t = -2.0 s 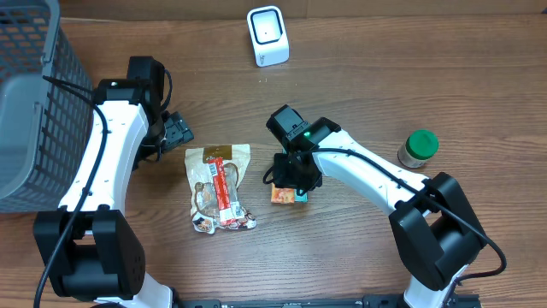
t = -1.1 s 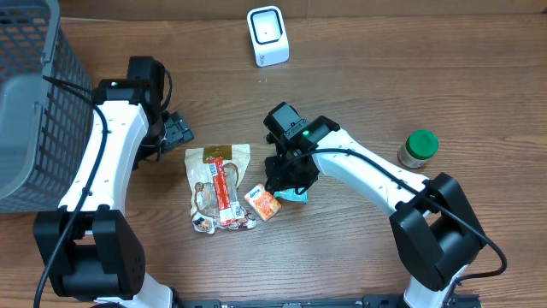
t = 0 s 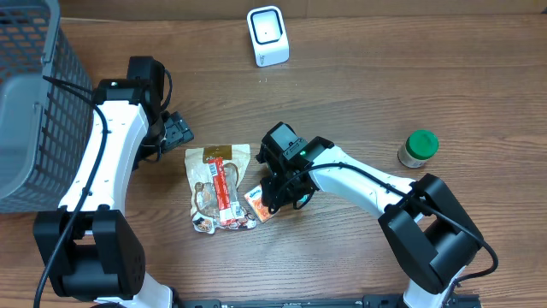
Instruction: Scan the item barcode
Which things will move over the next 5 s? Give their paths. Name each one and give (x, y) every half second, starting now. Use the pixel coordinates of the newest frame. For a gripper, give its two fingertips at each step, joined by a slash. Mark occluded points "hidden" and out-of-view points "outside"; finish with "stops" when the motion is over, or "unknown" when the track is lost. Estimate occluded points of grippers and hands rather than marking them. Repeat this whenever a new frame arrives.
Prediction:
small orange box: (262, 203) hidden hidden hidden (360, 157) (364, 163) (366, 168) (368, 170) stops
robot's right gripper: (265, 204)/(274, 201) (272, 209)/(272, 209) (291, 175)/(291, 175) (338, 150)/(338, 150) (360, 160)/(360, 160) (370, 174)/(370, 174) (367, 176)/(368, 176) (365, 178)/(369, 175) (358, 164)/(374, 159) (361, 160)/(396, 164) (379, 161)/(389, 162)

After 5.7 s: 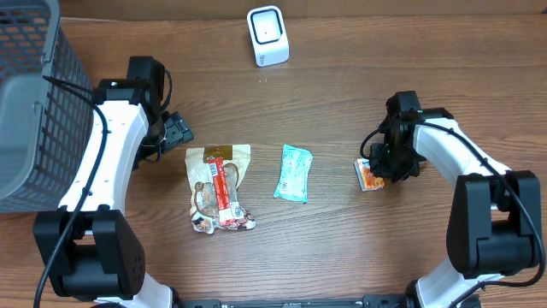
small orange box: (369, 175) (364, 164) (370, 160) (379, 159) hidden hidden hidden (379, 172) (379, 172) (377, 172) (373, 171)
robot's right gripper: (375, 174)/(384, 175) (372, 173)/(372, 173) (376, 162)/(376, 162) (387, 165)/(387, 165) (383, 171)/(383, 171) (377, 175)/(386, 173) (370, 167)/(388, 164) (361, 166)/(384, 163) (370, 165)/(396, 164) (373, 169)/(382, 169) (364, 168)/(388, 168)

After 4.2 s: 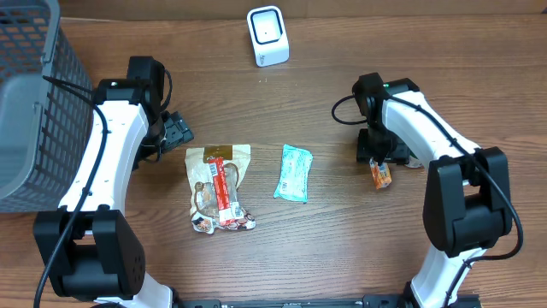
teal packet: (293, 173) (293, 173) (293, 173) (293, 173) (293, 173) (293, 173) (293, 173) (295, 177) (297, 183) stops
robot's left gripper: (140, 163)/(179, 142) (140, 163)/(179, 142) (140, 163)/(179, 142) (140, 163)/(179, 142) (140, 163)/(179, 142) (140, 163)/(179, 142) (140, 163)/(179, 142) (140, 163)/(179, 142) (140, 163)/(179, 142) (140, 162)/(179, 141) (168, 158)/(189, 146)
robot's right gripper: (371, 163)/(396, 163) (372, 169)/(381, 169) (362, 160)/(390, 161) (312, 128)/(339, 128) (282, 154)/(310, 150) (296, 174)/(324, 172) (284, 152)/(313, 151) (303, 164)/(332, 163) (311, 172)/(342, 172) (308, 162)/(339, 162) (305, 175)/(336, 177)

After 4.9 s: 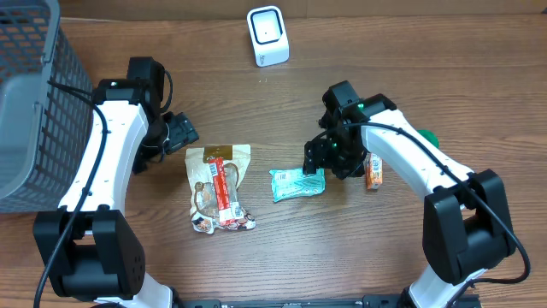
teal packet: (297, 184) (297, 184) (297, 184) (297, 183) (297, 182) (295, 182) (293, 171) (301, 110) (304, 38) hidden hidden
robot's left gripper: (150, 165)/(187, 143) (237, 145)/(237, 145) (270, 164)/(270, 164) (276, 175)/(276, 175) (276, 175)/(276, 175) (252, 150)/(252, 150) (196, 101)/(200, 101) (133, 108)/(175, 93) stops
robot's right gripper: (306, 173)/(336, 174) (300, 183)/(329, 186) (301, 176)/(327, 183) (299, 180)/(319, 187) (307, 182)/(313, 185) (308, 183)/(310, 183) (307, 172)/(309, 173) (312, 125)/(314, 124) (330, 12)/(333, 10) outside outside

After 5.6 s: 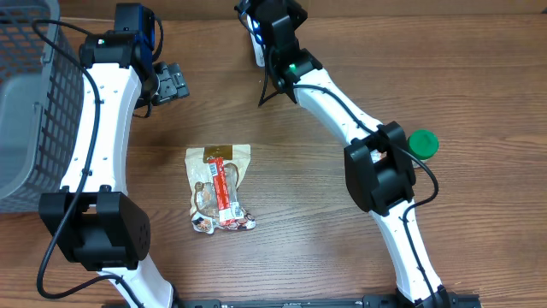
teal packet: hidden (267, 17) (266, 19) (284, 13) (307, 5) (351, 81) (370, 116) (370, 127) stops
robot's right gripper: outside (275, 13)/(276, 12) (273, 25)/(274, 23) (272, 26)/(272, 24) (310, 5)/(312, 4) (367, 87)/(369, 86) (379, 106)/(382, 106) (373, 115)/(397, 110) (377, 127)/(405, 127) (363, 161)/(390, 163) (366, 163)/(385, 165)

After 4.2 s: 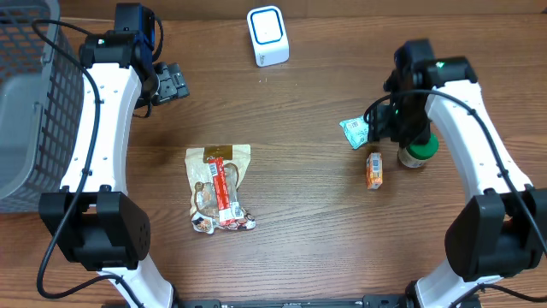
small orange box: (373, 171) (373, 171) (373, 171) (369, 172) (350, 174) hidden hidden hidden hidden (301, 174) (302, 174)
robot's right gripper: (370, 141)/(398, 142) (366, 163)/(385, 165) (365, 166)/(384, 167) (367, 166)/(376, 167) (346, 170)/(355, 170) (337, 174)/(346, 173) (340, 171)/(348, 170) (334, 174)/(345, 173) (311, 171)/(327, 169) (288, 164)/(304, 161) (291, 168)/(309, 164)

